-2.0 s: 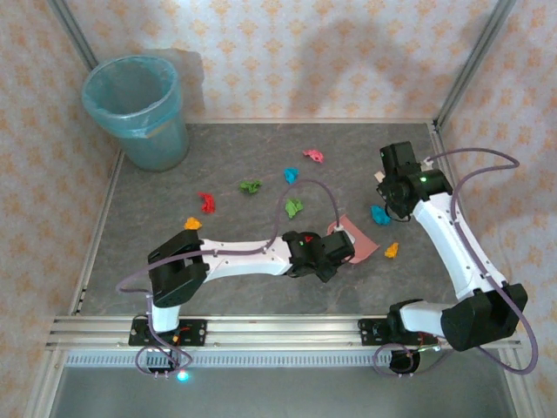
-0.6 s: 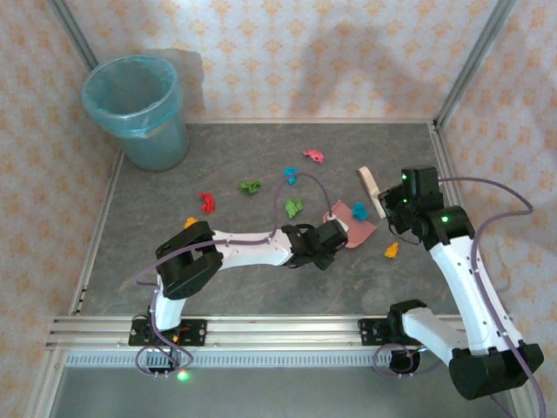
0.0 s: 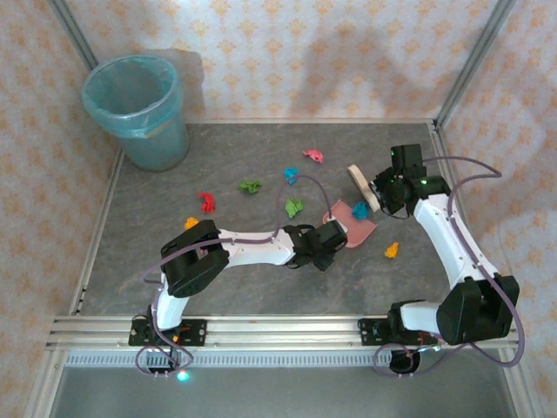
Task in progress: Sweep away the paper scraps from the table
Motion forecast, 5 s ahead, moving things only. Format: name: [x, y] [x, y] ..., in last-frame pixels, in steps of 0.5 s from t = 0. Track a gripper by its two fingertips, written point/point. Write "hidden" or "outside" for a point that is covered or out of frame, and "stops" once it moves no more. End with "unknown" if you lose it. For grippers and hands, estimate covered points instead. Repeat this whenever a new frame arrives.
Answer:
pink dustpan: [346, 227] [347, 226] [349, 229] [350, 233] [350, 239] stops
beige hand brush: [366, 188] [368, 192] [402, 210] [416, 228] [401, 231] [393, 219] [391, 215] [389, 222] [378, 212] [366, 200] [358, 197]
blue paper scrap: [359, 211] [358, 215] [360, 221] [362, 227] [362, 233] [362, 236] [360, 235] [356, 234] [349, 230] stops
orange paper scrap: [392, 251] [392, 251] [392, 251] [392, 251] [388, 249] [384, 244] [381, 239] [375, 235] [359, 222] stops
robot's left gripper: [322, 248]/[327, 252] [322, 248]/[327, 252] [324, 250]/[328, 253] [325, 255]/[329, 259] [321, 258]/[325, 262] stops
robot's right gripper: [374, 188]/[378, 194] [373, 196]/[376, 202] [424, 207]/[426, 214] [420, 236]/[421, 243] [402, 233]/[402, 240] [390, 219]/[390, 226] [408, 220]/[408, 227] [394, 225]/[396, 232] [384, 215]/[385, 222] [385, 199]/[388, 205] [364, 199]/[367, 204]

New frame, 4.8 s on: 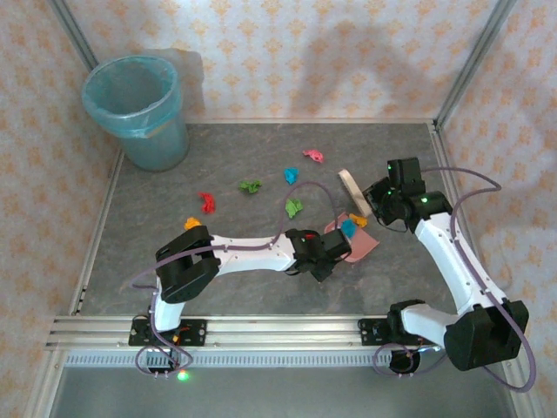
pink dustpan: [349, 239] [349, 239] [349, 239] [349, 238] [349, 238] [344, 229] [322, 198] [272, 145] [210, 101] [172, 78] [154, 68]
beige hand brush: [359, 192] [358, 205] [370, 194] [368, 201] [367, 208] [387, 181] [383, 146] [355, 144] [346, 147] [338, 150] [333, 154]
blue paper scrap: [348, 227] [345, 229] [345, 229] [339, 229] [334, 230] [330, 221] [305, 191] [253, 145] hidden hidden hidden
orange paper scrap: [358, 220] [362, 227] [360, 228] [353, 230] [346, 231] [341, 224] [317, 193] [271, 142] hidden hidden hidden
robot's left gripper: [321, 258]/[325, 263] [321, 258]/[325, 263] [321, 258]/[325, 263] [321, 258]/[325, 263] [321, 259]/[325, 263] [317, 253]/[321, 257] [300, 231]/[306, 234] [262, 179]/[268, 180] [217, 136]/[224, 136] [183, 110]/[189, 107] [163, 95]/[167, 91]
robot's right gripper: [368, 196]/[371, 201] [369, 212]/[372, 218] [380, 203]/[382, 209] [378, 212]/[381, 218] [377, 220]/[379, 226] [393, 205]/[395, 211] [394, 159]/[396, 165] [365, 160]/[369, 165] [359, 161]/[364, 165] [353, 164]/[358, 167] [349, 167]/[353, 170]

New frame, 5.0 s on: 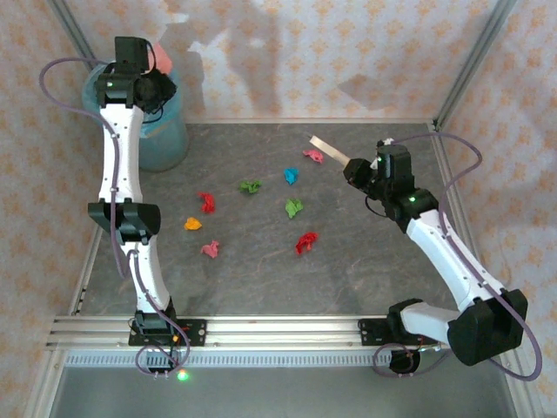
pink dustpan: [154, 68] [163, 64] [158, 55] [145, 44] [211, 85] [242, 153] [263, 227] [276, 274] [275, 272] [278, 266] [280, 263]
beige hand brush: [333, 154] [332, 156] [332, 155] [335, 155] [350, 151] [352, 150] [351, 149] [350, 153] [345, 183] [327, 202] [312, 214]
robot's left gripper: [163, 96]/[167, 91] [174, 85]/[176, 80] [169, 79]/[170, 72] [161, 69]/[161, 62] [205, 112]/[207, 106] [259, 218]/[264, 218] [246, 283]/[252, 286] [247, 297]/[252, 301] [249, 294]/[254, 298] [254, 291]/[259, 295] [255, 292]/[260, 295]
robot's right gripper: [349, 167]/[354, 170] [347, 169]/[352, 171] [348, 168]/[353, 171] [349, 168]/[354, 170] [359, 166]/[363, 169] [367, 166]/[372, 169] [363, 165]/[367, 169] [361, 166]/[363, 171] [360, 194]/[362, 199] [338, 211]/[341, 216] [329, 222]/[332, 227]

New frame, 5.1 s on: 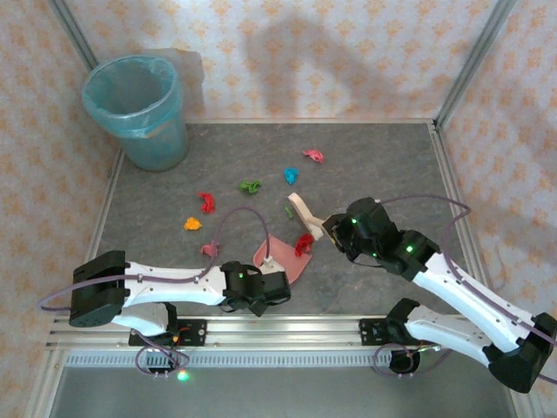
pink dustpan: [280, 262] [282, 260] [282, 259] [281, 258] [281, 257] [278, 253] [276, 252] stops
beige hand brush: [309, 217] [327, 202] [332, 209] [333, 227] [321, 242] [324, 215] [323, 192] [316, 201] [317, 217] [324, 217] [317, 222]
red paper scrap: [305, 244] [303, 243] [303, 241] [302, 244] [295, 255] [285, 255] [283, 253] [282, 252] [280, 252] stops
green paper scrap: [293, 207] [293, 207] [293, 207] [293, 207] [293, 207] [293, 207] [293, 207] [293, 210] [289, 227] [288, 233] [283, 235]
robot's left gripper: [256, 291]/[261, 295] [257, 289]/[262, 293] [258, 286]/[263, 290] [258, 286]/[262, 290] [258, 285]/[263, 289] [256, 282]/[260, 286] [255, 281]/[260, 284] stops
robot's right gripper: [326, 225]/[329, 230] [341, 218]/[345, 223] [348, 219]/[354, 220] [345, 229]/[352, 230] [332, 245]/[339, 244] [339, 223]/[346, 223] [318, 200]/[324, 199] [317, 210]/[323, 208] [325, 233]/[331, 232] [343, 220]/[350, 219] [324, 226]/[331, 225]

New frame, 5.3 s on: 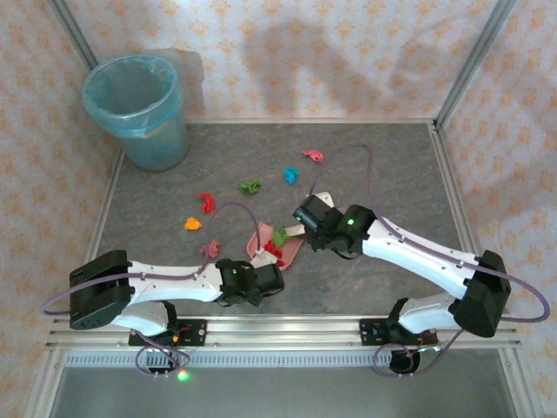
pink dustpan: [273, 250] [273, 250] [274, 247] [281, 230] [270, 187] [220, 129] [178, 91] [163, 74] [160, 71] [157, 72] [146, 62]
beige hand brush: [308, 228] [318, 224] [332, 203] [341, 189] [348, 184] [343, 189] [337, 195] stops
red paper scrap: [273, 252] [267, 252] [268, 251] [277, 233] [274, 197] hidden hidden hidden hidden hidden hidden
green paper scrap: [279, 236] [272, 239] [270, 238] [277, 220] [265, 176] [212, 119] hidden hidden hidden hidden hidden
robot's left gripper: [252, 280]/[257, 283] [252, 280]/[257, 283] [253, 278]/[258, 281] [262, 267]/[267, 270] [258, 227]/[265, 229] [218, 170]/[225, 170] [184, 120]/[191, 118] [169, 107]/[174, 103] [173, 98]/[177, 93] [169, 98]/[172, 93] [158, 89]/[159, 83]
robot's right gripper: [318, 233]/[325, 231] [328, 238]/[335, 237] [343, 213]/[349, 213] [347, 210]/[353, 210] [357, 211]/[364, 212] [354, 214]/[360, 215] [345, 218]/[351, 219] stops

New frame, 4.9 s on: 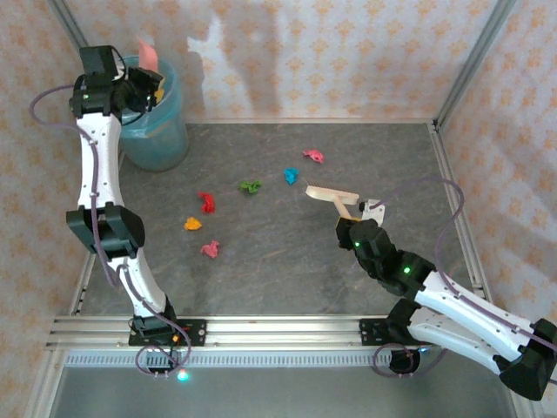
pink dustpan: [147, 63] [140, 58] [147, 56] [204, 92] [263, 168] [277, 205] [275, 210] [274, 217] [277, 221] stops
beige hand brush: [333, 198] [333, 198] [334, 199] [336, 199] [341, 199] [343, 201] [339, 199] [336, 149] [329, 145] [324, 158] [325, 160]
pink paper scrap: [313, 155] [313, 155] [313, 155] [313, 155] [313, 155] [313, 155] [313, 155] [313, 155] [312, 155] [303, 158] [298, 160]
robot's left gripper: [159, 88]/[161, 82] [156, 85]/[156, 79] [148, 81]/[148, 74] [214, 121]/[217, 116] [267, 209]/[273, 209] [268, 239]/[273, 241] [263, 240]/[269, 242] [262, 246]/[268, 248] stops
robot's right gripper: [344, 218]/[350, 219] [344, 218]/[349, 219] [343, 219]/[349, 219] [345, 218]/[350, 219] [348, 217]/[354, 218] [351, 216]/[357, 219] [347, 215]/[353, 217] [344, 166]/[351, 168] [330, 159]/[336, 159] [327, 161]/[332, 161] [338, 177]/[344, 179]

